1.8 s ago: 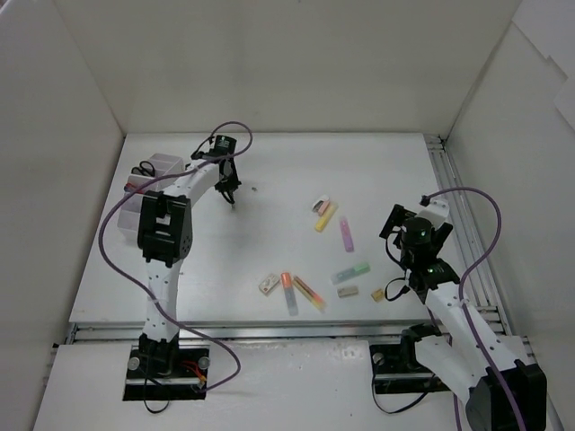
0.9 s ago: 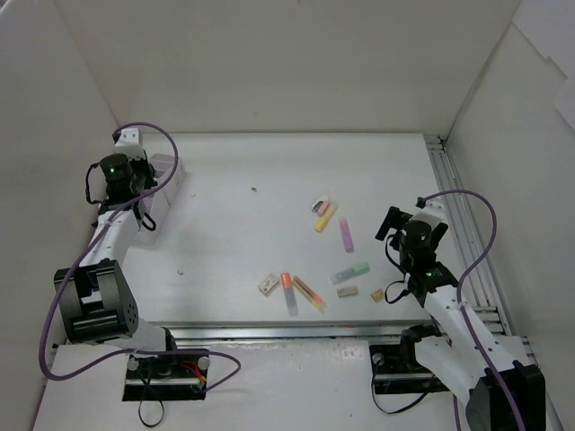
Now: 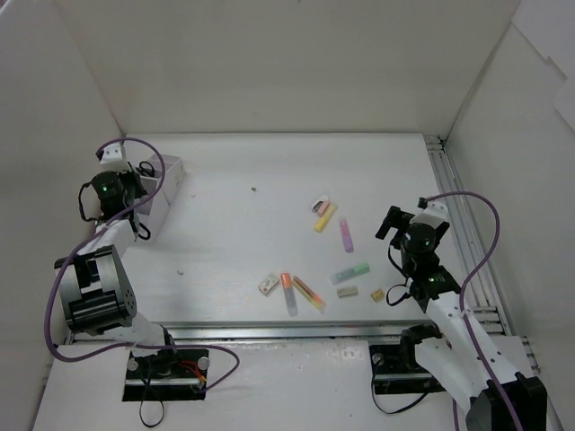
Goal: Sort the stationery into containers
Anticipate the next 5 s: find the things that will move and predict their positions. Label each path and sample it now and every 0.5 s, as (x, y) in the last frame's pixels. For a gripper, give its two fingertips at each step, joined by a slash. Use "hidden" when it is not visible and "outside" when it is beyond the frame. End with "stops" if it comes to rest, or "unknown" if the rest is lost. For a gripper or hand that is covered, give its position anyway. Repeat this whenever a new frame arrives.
thin yellow pen: (308, 295) (308, 295) (308, 295) (308, 295) (308, 295) hidden hidden hidden hidden hidden (299, 263)
thin orange pen: (309, 290) (309, 290) (309, 290) (309, 290) (309, 290) hidden hidden hidden hidden hidden (318, 277)
robot's left gripper: (136, 176)/(136, 176) (126, 187)/(146, 182) (109, 184)/(139, 170) (136, 174)/(163, 164) (193, 195)/(222, 192) (196, 208)/(227, 207) (195, 208)/(227, 207) (196, 208)/(227, 208) (194, 209)/(225, 208) (208, 210)/(239, 216) (256, 223)/(273, 251)
robot's right gripper: (386, 219)/(416, 229) (385, 220)/(415, 229) (378, 218)/(407, 226) (364, 220)/(393, 227) (332, 253)/(361, 251) (302, 310)/(323, 297) (304, 322)/(320, 311) (307, 307)/(323, 298) (306, 308)/(318, 300) (310, 303)/(311, 302) (299, 272)/(300, 272)

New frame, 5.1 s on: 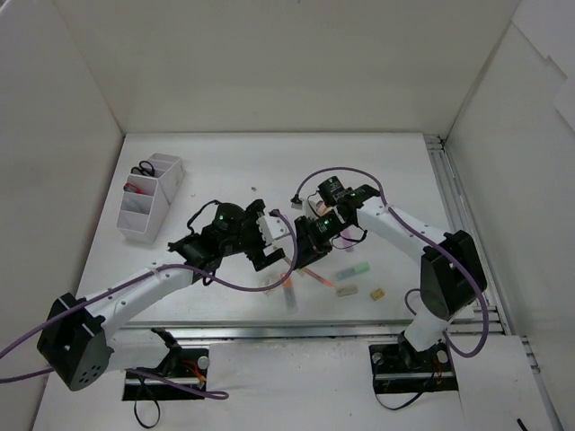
thin yellow pen: (293, 265) hidden hidden hidden hidden hidden (139, 208) stops
robot's left gripper: (268, 223)/(281, 253) (291, 240)/(292, 259) (290, 248)/(290, 250) (229, 202)/(230, 203) (148, 189)/(150, 189) (135, 180)/(136, 180) (128, 188)/(141, 184) (134, 172)/(166, 165) (181, 196)/(212, 197) (185, 199)/(217, 202) (194, 195)/(226, 203)
robot's right gripper: (293, 269)/(294, 269) (288, 254)/(289, 255) (287, 247)/(292, 250) (324, 205)/(344, 212) (338, 214)/(363, 218) (346, 216)/(372, 217) (349, 219)/(375, 219) (319, 251)/(343, 245) (308, 283)/(331, 274) (313, 283)/(324, 278) (315, 290)/(318, 288)

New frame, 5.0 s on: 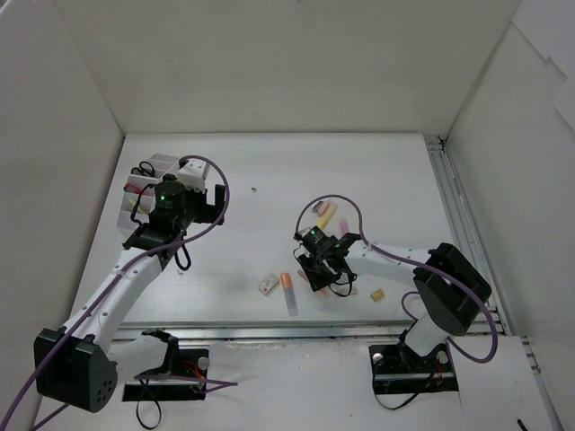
thin orange pen: (313, 284) (313, 283) (305, 264) (303, 252) (303, 247) (305, 244) (307, 241) hidden hidden hidden hidden
robot's left gripper: (193, 196)/(224, 203) (239, 203)/(259, 228) (292, 222)/(295, 252) (298, 224)/(299, 250) (288, 214)/(292, 248) (291, 231)/(293, 265) (307, 238)/(307, 252) (304, 245)/(304, 246) (252, 207)/(253, 208) (154, 185)/(155, 185) (138, 189)/(139, 189)
robot's right gripper: (314, 290)/(319, 287) (318, 298)/(319, 297) (298, 269)/(299, 269) (300, 256)/(300, 257) (306, 265)/(307, 266) (306, 244)/(306, 244) (301, 245)/(302, 246) (302, 240)/(303, 240) (319, 206)/(342, 213) (347, 204)/(373, 214) (348, 203)/(374, 213)

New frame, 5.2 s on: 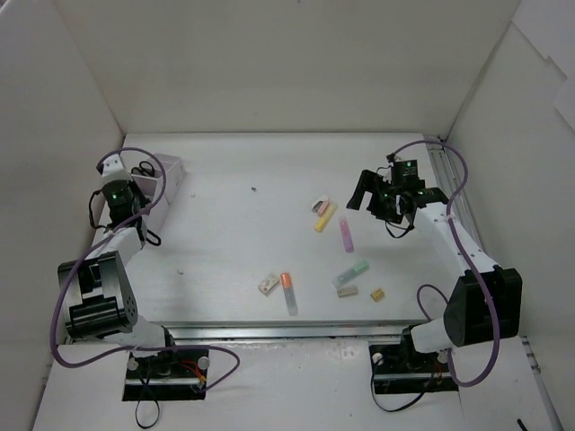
purple highlighter: (346, 234) (346, 234) (346, 234) (346, 234) (346, 234) (346, 234) (346, 234) (346, 234) (344, 238) (341, 242) (331, 245)
robot's left gripper: (133, 190)/(134, 190) (122, 203)/(145, 192) (152, 195)/(183, 187) (189, 210)/(221, 208) (197, 206)/(230, 205) (197, 202)/(230, 204) (198, 200)/(230, 203) (199, 200)/(231, 203) (196, 201)/(229, 205) (196, 200)/(229, 204) (247, 208)/(270, 232)
robot's right gripper: (348, 206)/(375, 215) (351, 203)/(377, 213) (359, 212)/(383, 225) (356, 226)/(382, 238) (344, 221)/(373, 220) (323, 227)/(350, 226) (319, 228)/(348, 229) (319, 220)/(347, 221) (320, 224)/(347, 228) (341, 236)/(350, 238) (325, 245)/(329, 246)

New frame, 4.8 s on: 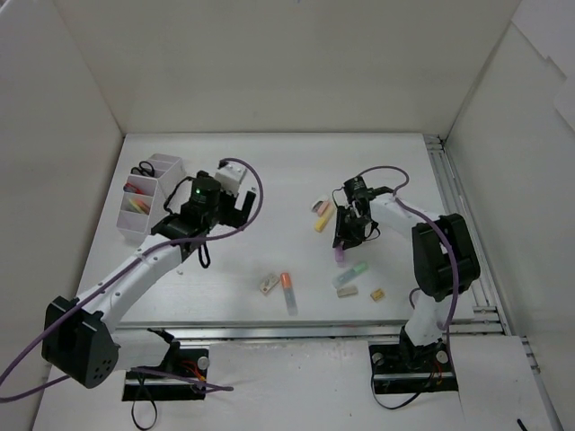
purple highlighter: (340, 245) (316, 246) (305, 248) (303, 246) (294, 224) (289, 211) hidden hidden hidden hidden hidden
robot's left gripper: (217, 197)/(247, 210) (278, 223)/(286, 256) (299, 234)/(297, 268) (303, 244)/(303, 255) (299, 240)/(299, 242) (252, 193)/(254, 194) (181, 145)/(183, 145) (161, 141)/(163, 140) (147, 144)/(149, 143) (153, 151)/(155, 150) (156, 162)/(158, 161)
robot's right gripper: (336, 247)/(340, 248) (311, 246)/(314, 248) (301, 255)/(304, 256) (299, 254)/(302, 256) (299, 241)/(306, 244) (321, 191)/(340, 201) (347, 188)/(372, 197) (354, 191)/(380, 199) (358, 187)/(385, 196) stops

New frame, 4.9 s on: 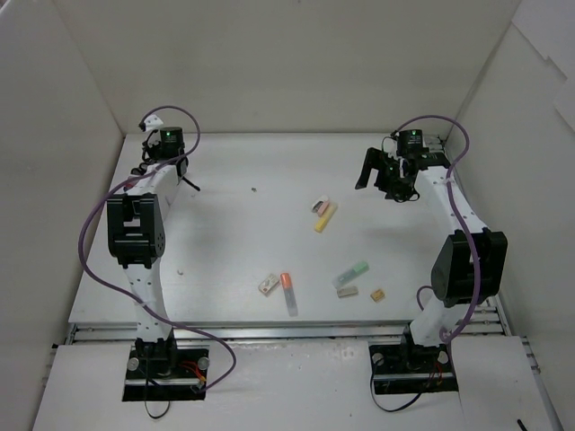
yellow highlighter: (326, 217) (326, 217) (326, 217) (326, 217) (326, 217) (326, 217) (326, 217) (325, 218) (329, 219) (330, 223) (316, 224)
robot's left gripper: (156, 162)/(158, 161) (155, 163)/(157, 162) (155, 163)/(157, 162) (153, 164)/(161, 159) (148, 154)/(173, 140) (165, 140)/(195, 129) (203, 168)/(234, 164) (194, 189)/(226, 184) (195, 185)/(229, 187) (284, 197)/(291, 230) (313, 218)/(309, 243)
robot's right gripper: (357, 187)/(384, 196) (358, 187)/(385, 196) (360, 186)/(388, 195) (361, 185)/(389, 194) (362, 183)/(391, 191) (349, 193)/(377, 198) (325, 202)/(353, 205) (309, 224)/(334, 226) (329, 230)/(333, 230) (324, 234)/(328, 235) (308, 231)/(311, 232)

